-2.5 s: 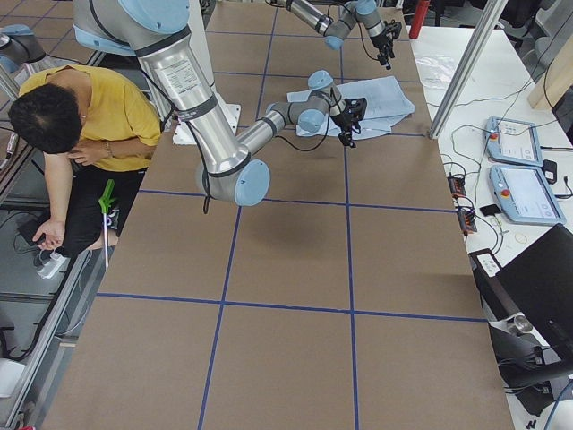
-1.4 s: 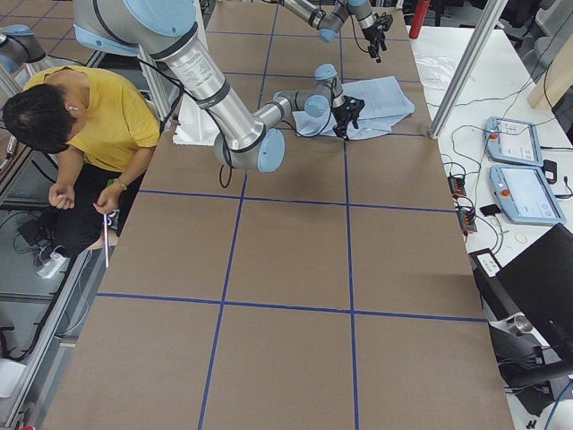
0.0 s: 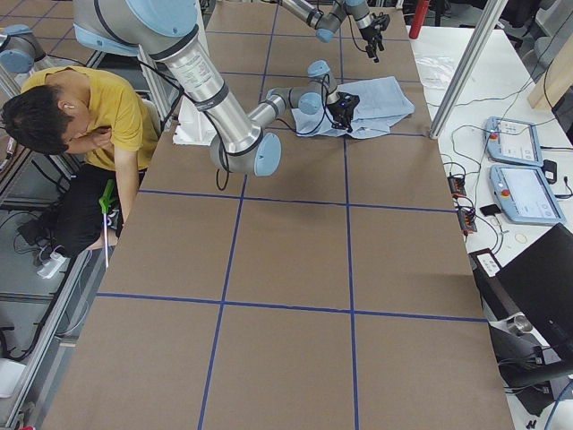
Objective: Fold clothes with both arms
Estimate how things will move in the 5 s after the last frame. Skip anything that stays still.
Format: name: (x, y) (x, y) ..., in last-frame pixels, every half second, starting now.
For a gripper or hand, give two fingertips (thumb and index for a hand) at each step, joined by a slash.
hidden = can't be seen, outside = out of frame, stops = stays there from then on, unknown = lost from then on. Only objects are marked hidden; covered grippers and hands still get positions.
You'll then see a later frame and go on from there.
light blue shirt: (353, 108) (345, 123) (343, 127) stops
hand on the left: (106, 130)/(112, 136) (106, 139)/(113, 148) (106, 142)/(113, 151) (106, 143)/(114, 152) (107, 147)/(113, 156) (108, 147)/(114, 155) (109, 146)/(114, 155) (107, 136)/(114, 142) (109, 141)/(115, 146) (112, 156)/(118, 164) (112, 146)/(119, 154)
robot's left gripper: (382, 52)/(377, 63) (381, 52)/(377, 62) (379, 51)/(374, 61) (378, 51)/(374, 62) (377, 52)/(373, 63) (376, 54)/(371, 64) (375, 54)/(371, 64) (374, 54)/(370, 64) (372, 57)/(368, 67) stops
robot's right gripper: (350, 132)/(350, 132) (328, 142)/(328, 143) (326, 145)/(325, 148) (333, 120)/(328, 135) (335, 118)/(333, 129) (328, 123)/(329, 131) (326, 129)/(329, 135) (326, 132)/(329, 137) (329, 133)/(333, 138) (331, 140)/(336, 145) (334, 159)/(341, 164)

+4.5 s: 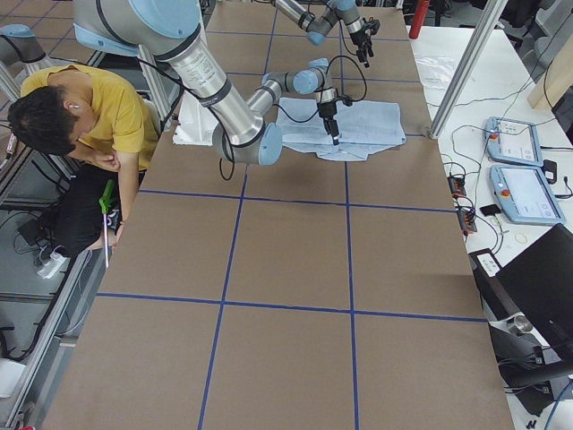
hand on the left: (112, 157)/(118, 165) (112, 146)/(119, 154) (113, 135)/(121, 143) (104, 128)/(113, 135) (93, 124)/(101, 128) (86, 121)/(79, 124) (87, 120)/(78, 120) (97, 130)/(93, 133) (104, 141)/(105, 146) (107, 149)/(115, 155) (109, 150)/(117, 157)
robot's left gripper: (372, 58)/(368, 68) (370, 60)/(365, 70) (367, 62)/(363, 70) (336, 69)/(333, 74) (295, 85)/(294, 92) (286, 94)/(285, 102) (287, 98)/(286, 104) (287, 101)/(287, 106) stops
robot's right gripper: (331, 141)/(336, 146) (334, 160)/(341, 165) (339, 146)/(344, 155) (333, 125)/(333, 142) (330, 122)/(327, 140) (330, 124)/(327, 141) (329, 124)/(326, 142) (329, 124)/(326, 142) (328, 123)/(325, 140) (315, 119)/(307, 135) (294, 123)/(283, 133)

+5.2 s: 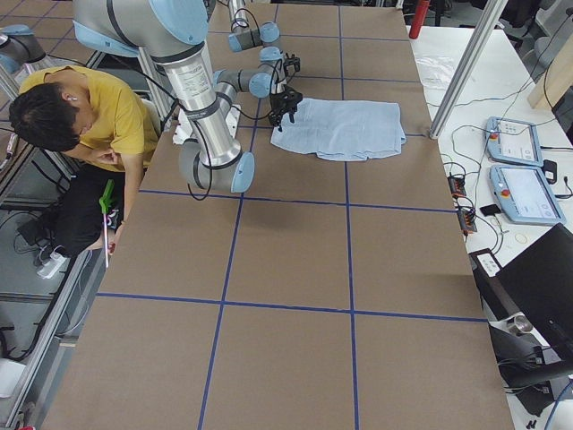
light blue shirt: (340, 129) (340, 129) (340, 129) (341, 129) (343, 129) (344, 129) (338, 128) (325, 126) (310, 126) (313, 126) (319, 128)
hand on the left: (109, 150)/(117, 158) (109, 154)/(117, 160) (109, 158)/(116, 163) (107, 156)/(114, 161) (104, 148)/(112, 153) (101, 140)/(109, 145) (101, 139)/(108, 145) (101, 142)/(108, 148) (100, 142)/(108, 148) (99, 146)/(107, 152) (99, 149)/(107, 156)
robot's left gripper: (288, 103)/(288, 103) (288, 103)/(288, 104) (288, 103)/(288, 104) (288, 103)/(288, 104) (288, 103)/(288, 103) (288, 103)/(288, 103) (286, 100)/(286, 100) (272, 81)/(272, 81) (264, 67)/(264, 67) (296, 77)/(296, 77) (324, 85)/(324, 85)
robot's right gripper: (292, 123)/(281, 132) (286, 125)/(275, 132) (283, 128)/(273, 135) (284, 129)/(274, 136) (285, 131)/(280, 135) (287, 131)/(287, 131) (291, 121)/(291, 121) (272, 105)/(271, 105) (270, 97)/(270, 98) (302, 101)/(301, 101) (327, 112)/(326, 112)

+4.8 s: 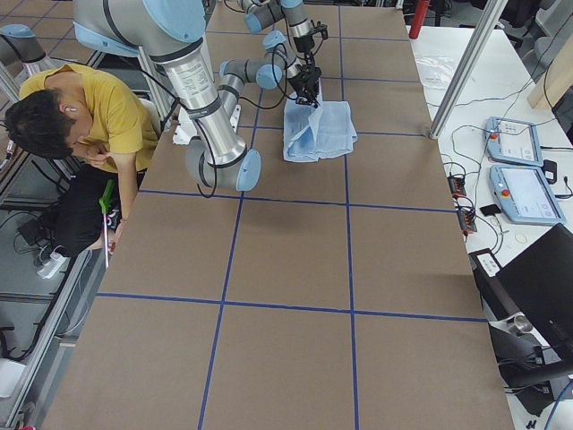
hand on the left: (98, 150)/(107, 156) (100, 148)/(109, 155) (102, 147)/(111, 154) (101, 145)/(109, 151) (100, 143)/(108, 149) (95, 138)/(102, 140) (88, 133)/(95, 130) (87, 143)/(92, 143) (88, 158)/(92, 164) (83, 165)/(88, 172) (78, 169)/(84, 175)
hand on the right: (112, 241)/(109, 254) (112, 241)/(109, 254) (112, 241)/(109, 254) (112, 241)/(109, 254) (112, 241)/(109, 254) (112, 241)/(109, 254) (112, 241)/(109, 254) (108, 239)/(105, 250) (102, 237)/(100, 245) (92, 222)/(92, 231) (79, 203)/(82, 214)
robot's left gripper: (315, 80)/(315, 80) (334, 94)/(334, 94) (342, 101)/(342, 101) (343, 102)/(343, 102) (344, 101)/(344, 102) (345, 96)/(344, 102) (342, 95)/(341, 105) (344, 101)/(344, 112) (359, 96)/(360, 108) (367, 88)/(366, 99) (360, 81)/(358, 91)
robot's right gripper: (318, 107)/(318, 108) (337, 117)/(337, 117) (344, 126)/(344, 126) (346, 127)/(346, 128) (351, 128)/(351, 128) (353, 122)/(349, 131) (351, 117)/(345, 133) (349, 118)/(344, 134) (348, 119)/(343, 135) (349, 119)/(345, 135) (357, 125)/(356, 138)

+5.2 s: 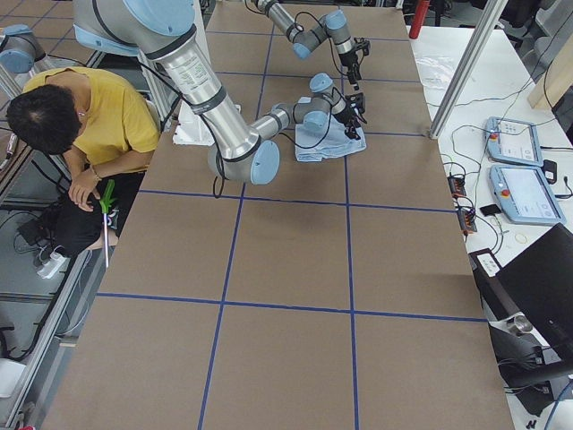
hand on the left: (75, 171)/(81, 177) (86, 194)/(93, 204) (81, 199)/(83, 211) (76, 200)/(72, 213) (87, 194)/(80, 209) (86, 182)/(79, 196) (72, 163)/(68, 171) (78, 166)/(74, 174) (90, 177)/(86, 184) (101, 187)/(98, 195) (101, 189)/(98, 197)
hand on the right: (73, 193)/(77, 206) (83, 197)/(88, 209) (77, 195)/(78, 211) (73, 193)/(69, 211) (84, 198)/(77, 211) (91, 203)/(88, 213) (95, 209)/(102, 219) outside outside outside outside
robot's left gripper: (360, 81)/(357, 91) (359, 81)/(357, 91) (359, 81)/(357, 91) (359, 81)/(356, 91) (358, 81)/(356, 91) (357, 81)/(355, 90) (338, 78)/(336, 86) (324, 48)/(318, 58) (339, 10)/(329, 21) outside/(330, 1) outside
robot's right gripper: (359, 128)/(359, 139) (357, 131)/(358, 141) (358, 133)/(358, 135) (361, 137)/(361, 137) (364, 142)/(364, 144) (367, 129)/(367, 142) (376, 127)/(375, 144) (376, 145)/(381, 164) (356, 206)/(365, 231) (312, 264)/(312, 295) (303, 267)/(300, 298)

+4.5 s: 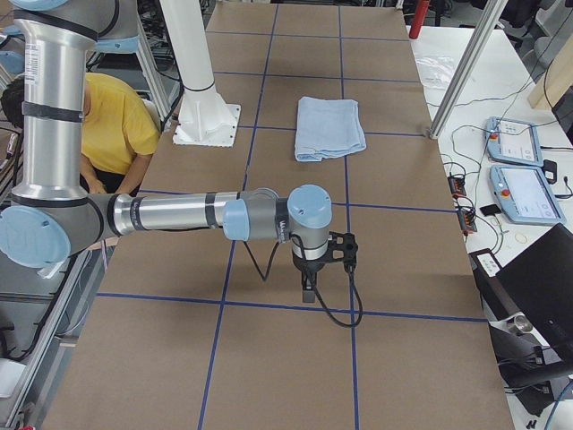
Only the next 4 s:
robot's left gripper: outside/(330, 0) outside outside outside outside stops
robot's right gripper: (310, 265)/(310, 296) (303, 266)/(301, 298) (303, 270)/(301, 301) (301, 273)/(298, 304) stops

